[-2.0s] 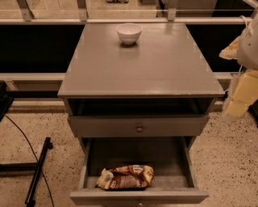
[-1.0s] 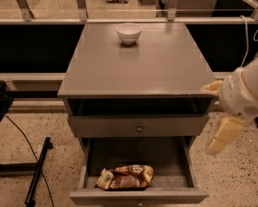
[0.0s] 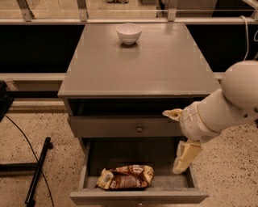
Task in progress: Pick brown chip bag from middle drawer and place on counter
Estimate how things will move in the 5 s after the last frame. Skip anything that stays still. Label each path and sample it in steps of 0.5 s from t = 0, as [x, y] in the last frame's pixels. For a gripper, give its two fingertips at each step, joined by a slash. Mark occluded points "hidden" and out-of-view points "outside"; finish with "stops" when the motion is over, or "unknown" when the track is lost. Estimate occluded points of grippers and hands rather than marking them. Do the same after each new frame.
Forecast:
brown chip bag: [125, 177] [125, 177] [125, 177] [125, 177] [125, 177] [125, 177] [125, 177] [124, 174] [122, 168] [127, 155] [129, 143]
robot gripper: [163, 113]/[175, 172] [151, 127]/[161, 185] [150, 123]/[159, 181] [151, 132]/[160, 185] [153, 141]/[160, 188] [152, 149]/[157, 191] [148, 156]/[149, 190] [142, 163]/[143, 180] [136, 166]/[139, 174] [142, 154]/[146, 162] [148, 143]/[150, 151]

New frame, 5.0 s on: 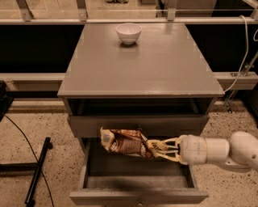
brown chip bag: [129, 143] [132, 128] [142, 102] [149, 76] [151, 60] [152, 48] [152, 43] [158, 49] [161, 54] [163, 57] [165, 61]
robot gripper: [148, 143]/[150, 151] [155, 125]/[160, 134] [167, 93]/[170, 105] [176, 62]/[178, 75] [176, 44]/[177, 56] [177, 30]/[177, 42] [181, 26]/[179, 38] [184, 37]/[183, 47] [182, 48]/[183, 56] [181, 56]/[183, 62] [183, 44]/[185, 75]

